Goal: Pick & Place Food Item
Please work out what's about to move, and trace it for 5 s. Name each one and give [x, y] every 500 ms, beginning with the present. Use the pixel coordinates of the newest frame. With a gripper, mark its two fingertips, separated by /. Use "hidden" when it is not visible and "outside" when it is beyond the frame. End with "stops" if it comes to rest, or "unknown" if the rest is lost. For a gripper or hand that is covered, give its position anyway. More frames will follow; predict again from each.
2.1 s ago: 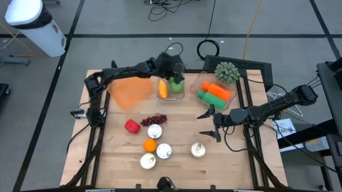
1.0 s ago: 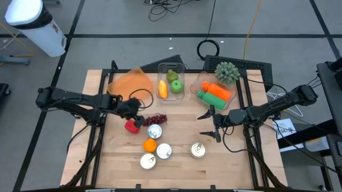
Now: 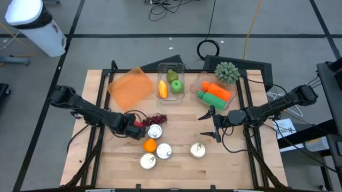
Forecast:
red bell pepper: [136, 125] [139, 117] [140, 111] [141, 108] [142, 105] [142, 104] [142, 104] [142, 104] [143, 104] hidden hidden
robot's left gripper: [128, 131]/[141, 133] [133, 117]/[145, 122] [142, 116]/[153, 120] [146, 111]/[157, 117] [149, 111]/[158, 120] [153, 105]/[153, 118] [151, 106]/[149, 118] [149, 106]/[147, 116] [149, 107]/[148, 113] [148, 106]/[148, 112] [151, 108]/[151, 111]

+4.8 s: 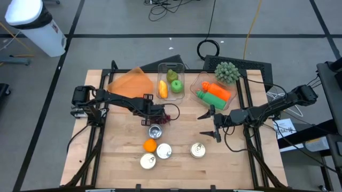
red bell pepper: hidden hidden hidden [146, 101] [159, 105] [173, 109] [183, 113] [183, 115] [182, 118] [182, 123] [181, 113]
robot's left gripper: [150, 107]/[150, 111] [148, 107]/[147, 112] [148, 107]/[148, 112] [149, 109]/[149, 109] [152, 107]/[153, 107] [183, 111]/[183, 112] [186, 118]/[186, 119] [185, 121]/[185, 122] [185, 121]/[185, 121] [185, 107]/[186, 113] [177, 101]/[179, 112]
robot's right gripper: [199, 132]/[197, 119] [199, 132]/[197, 119] [199, 132]/[197, 119] [199, 132]/[197, 119] [199, 132]/[197, 119] [199, 131]/[197, 118] [194, 123]/[196, 110] [182, 119]/[185, 105] [180, 123]/[182, 109] [182, 130]/[181, 120] [180, 115]/[181, 105]

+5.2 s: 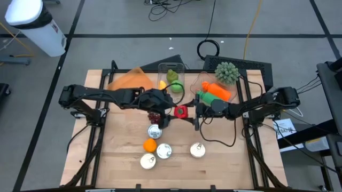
red bell pepper: [181, 112] [180, 113] [179, 113] [181, 119] [180, 125] [179, 121] [177, 122] [181, 118] [186, 108] stops
robot's left gripper: [177, 106]/[178, 117] [179, 107]/[180, 115] [179, 108]/[180, 112] [180, 105]/[180, 105] [178, 98]/[178, 100] [176, 92]/[178, 98] [176, 96]/[179, 104] [176, 99]/[179, 107] [177, 106]/[179, 113] [177, 104]/[179, 112] [179, 110]/[179, 111]
robot's right gripper: [180, 116]/[180, 106] [178, 117]/[179, 107] [178, 118]/[179, 108] [179, 119]/[179, 107] [184, 118]/[184, 106] [180, 127]/[180, 114] [178, 128]/[176, 117] [180, 122]/[179, 113] [185, 112]/[187, 102] stops

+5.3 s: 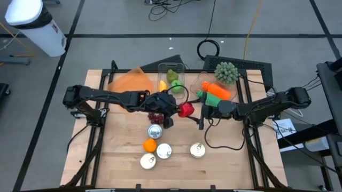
red bell pepper: [185, 110] [180, 98] [174, 86] [173, 89] [175, 94] stops
robot's left gripper: [180, 110]/[180, 110] [177, 104]/[178, 105] [169, 85]/[169, 85] [168, 90]/[168, 90] [172, 96]/[172, 97] [173, 95]/[175, 98] [171, 87]/[174, 93] [159, 111]/[161, 118] [166, 114]/[167, 121] [165, 117]/[166, 124] [165, 117]/[165, 123]
robot's right gripper: [185, 115]/[186, 103] [186, 112]/[189, 98] [186, 115]/[189, 101] [186, 115]/[189, 102] [186, 115]/[189, 102] [186, 115]/[189, 102] [187, 115]/[189, 102] [190, 123]/[191, 109] [191, 126]/[192, 113] stops

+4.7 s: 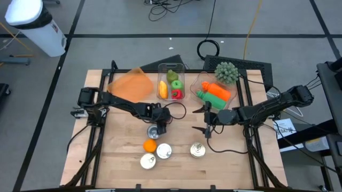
purple grape bunch: [160, 118] [160, 117] [167, 105] [166, 75] [166, 74] [166, 73] [166, 77] [166, 80] stops
robot's left gripper: [164, 117]/[166, 124] [166, 119]/[167, 120] [171, 105]/[171, 106] [171, 73]/[171, 73] [171, 63]/[171, 64] [169, 63]/[170, 64] [164, 61]/[170, 64] [163, 65]/[170, 72] [155, 106]/[158, 115] [151, 137]/[155, 145] [147, 141]/[152, 149]

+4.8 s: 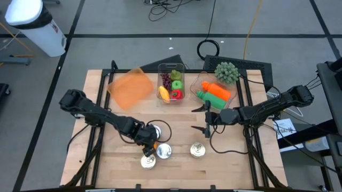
round orange fruit: [150, 145] [150, 145] [151, 146] [147, 133] [143, 121] [141, 112] [141, 115] [145, 110] [148, 111] [145, 115] [142, 114]
robot's left gripper: [147, 142]/[151, 149] [147, 140]/[152, 148] [147, 140]/[151, 148] [146, 142]/[148, 146] [135, 127]/[137, 131] [137, 117]/[142, 124] [136, 110]/[144, 118] [142, 106]/[151, 113] [145, 107]/[154, 113] [141, 111]/[148, 119] [138, 112]/[145, 119]

